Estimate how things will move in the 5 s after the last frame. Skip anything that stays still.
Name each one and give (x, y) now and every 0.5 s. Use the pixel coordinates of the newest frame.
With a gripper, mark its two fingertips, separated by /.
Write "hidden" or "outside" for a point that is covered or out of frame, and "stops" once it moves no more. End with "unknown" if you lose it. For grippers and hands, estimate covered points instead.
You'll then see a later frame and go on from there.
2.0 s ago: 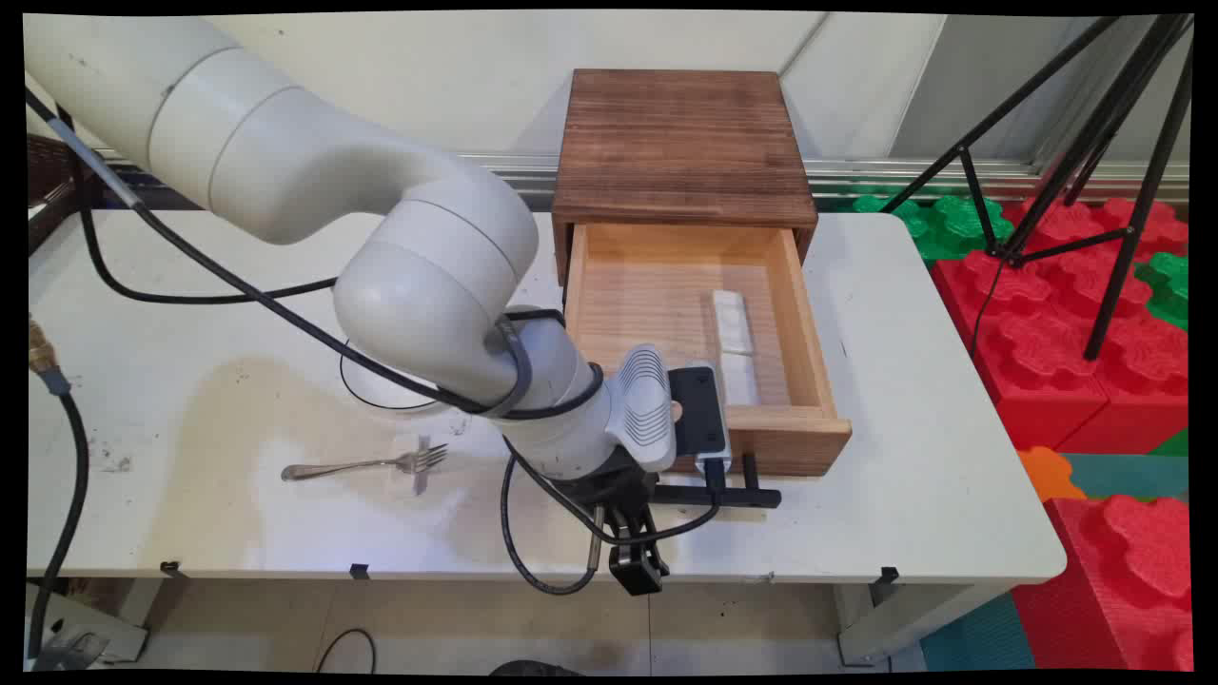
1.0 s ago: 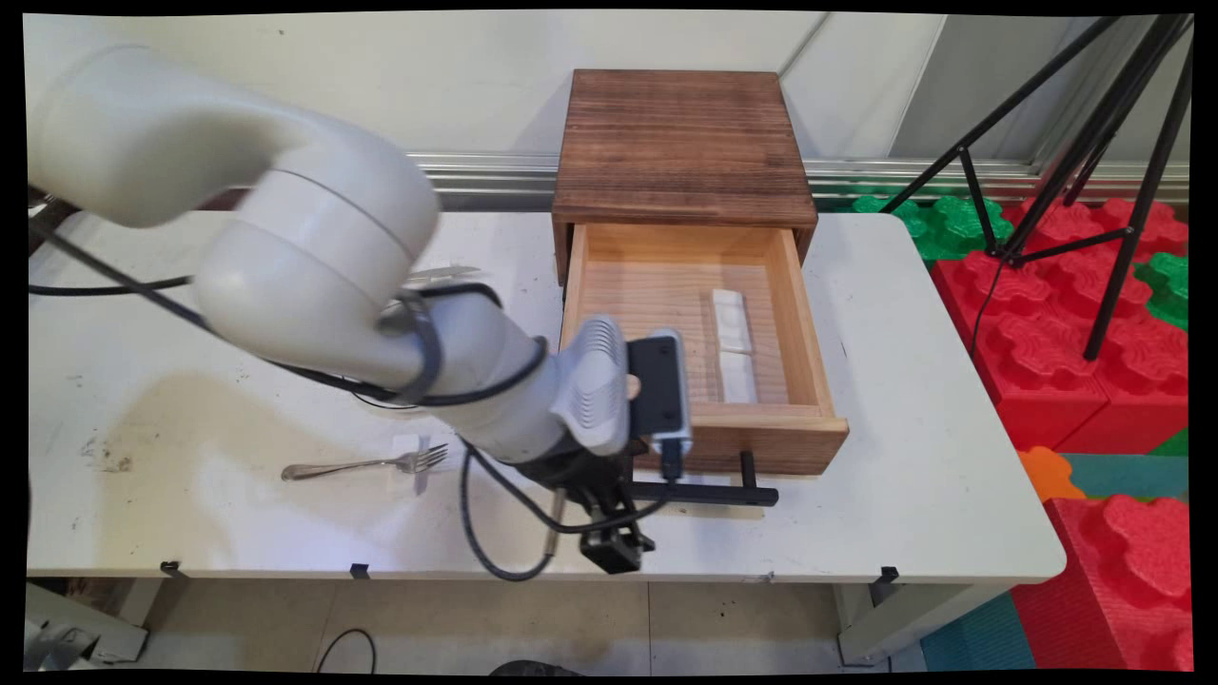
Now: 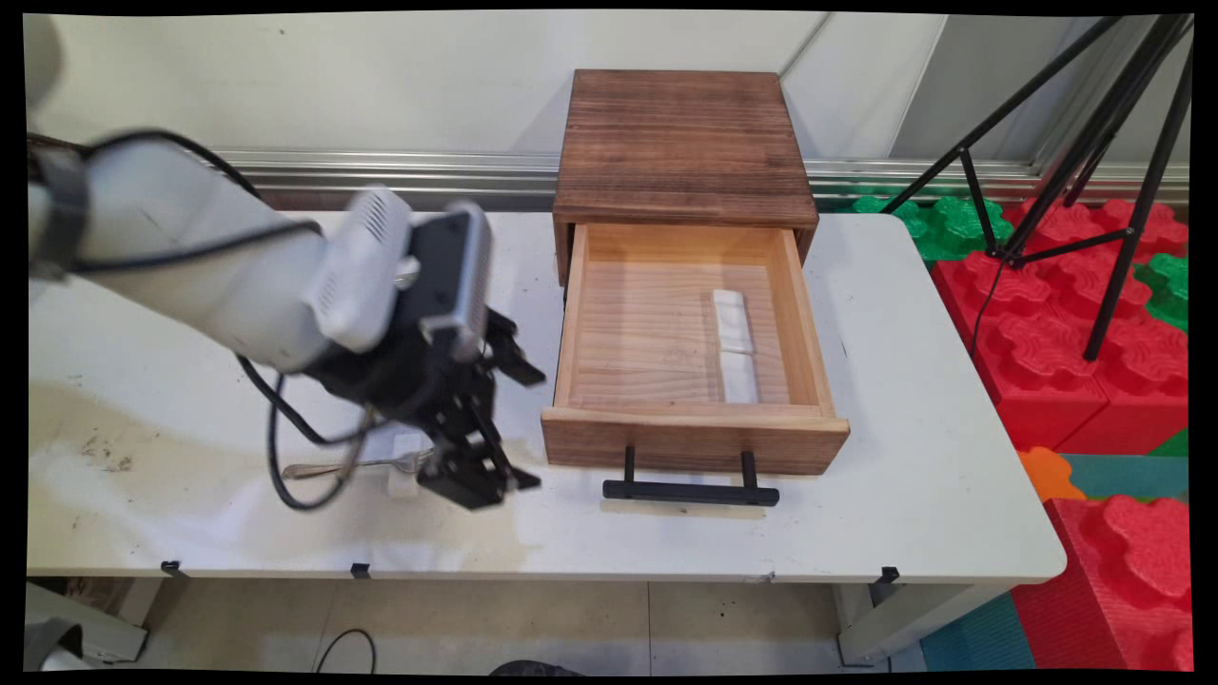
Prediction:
black two-finger gripper: (531, 483)/(539, 379) (477, 399)/(485, 305) (436, 310)/(441, 231) (414, 255)/(416, 188) (405, 242)/(406, 182) (399, 243)/(402, 188) (400, 256)/(404, 206) (405, 268)/(409, 220) (410, 280)/(414, 234) (411, 283)/(414, 246) (411, 281)/(414, 257)

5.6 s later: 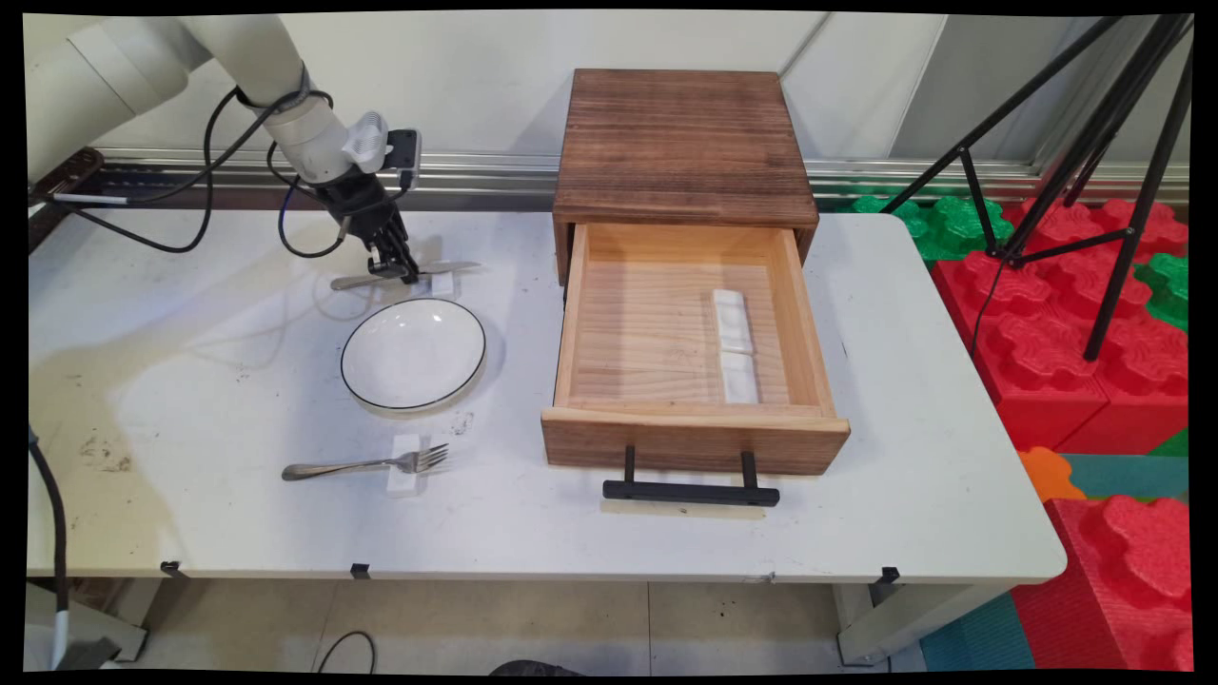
silver table knife: (405, 274) (395, 267) (388, 232) (393, 190) (434, 164) (499, 153) (593, 161) (681, 176) (698, 211) (698, 248) (695, 281)
black two-finger gripper: (411, 280)/(413, 270) (401, 273)/(403, 263) (395, 240)/(397, 229) (401, 199)/(403, 188) (441, 173)/(443, 161) (503, 163)/(506, 150) (594, 174)/(598, 160) (681, 191)/(685, 177) (699, 224)/(702, 211) (700, 259)/(702, 246) (695, 291)/(697, 279)

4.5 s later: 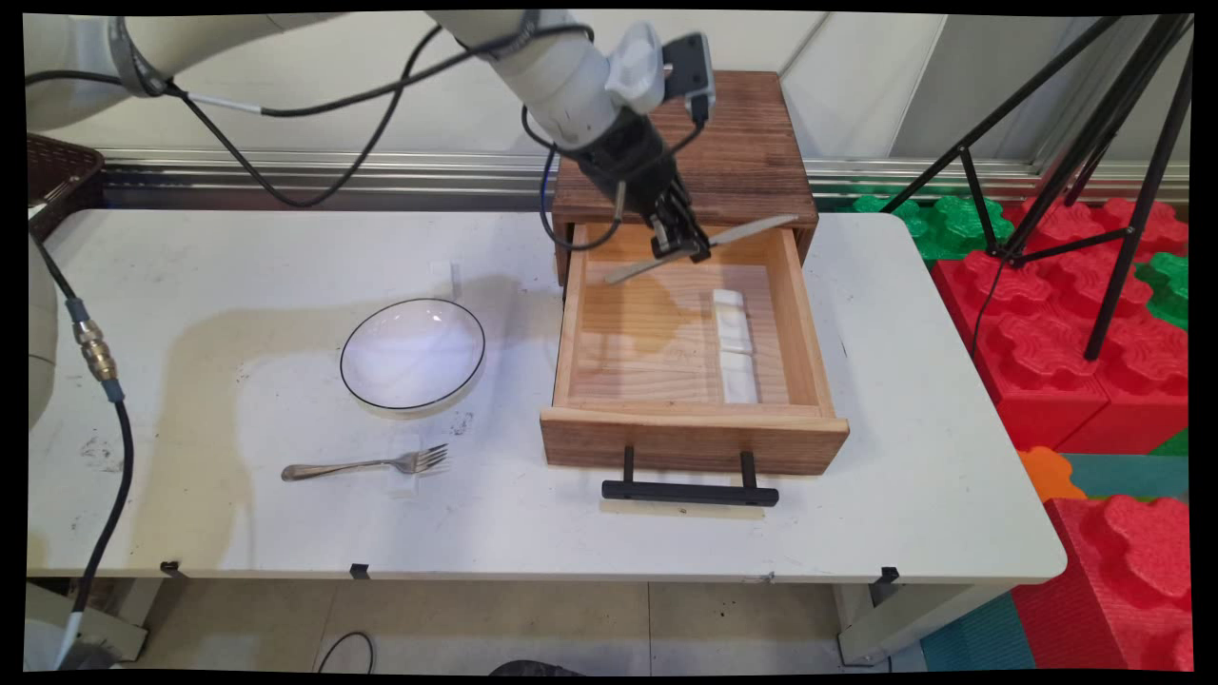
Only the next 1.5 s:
silver table knife: (698, 245) (695, 279) (691, 295) (687, 306)
black two-finger gripper: (700, 257)/(702, 244) (696, 289)/(698, 277) (692, 304)/(694, 292) (690, 314)/(690, 303)

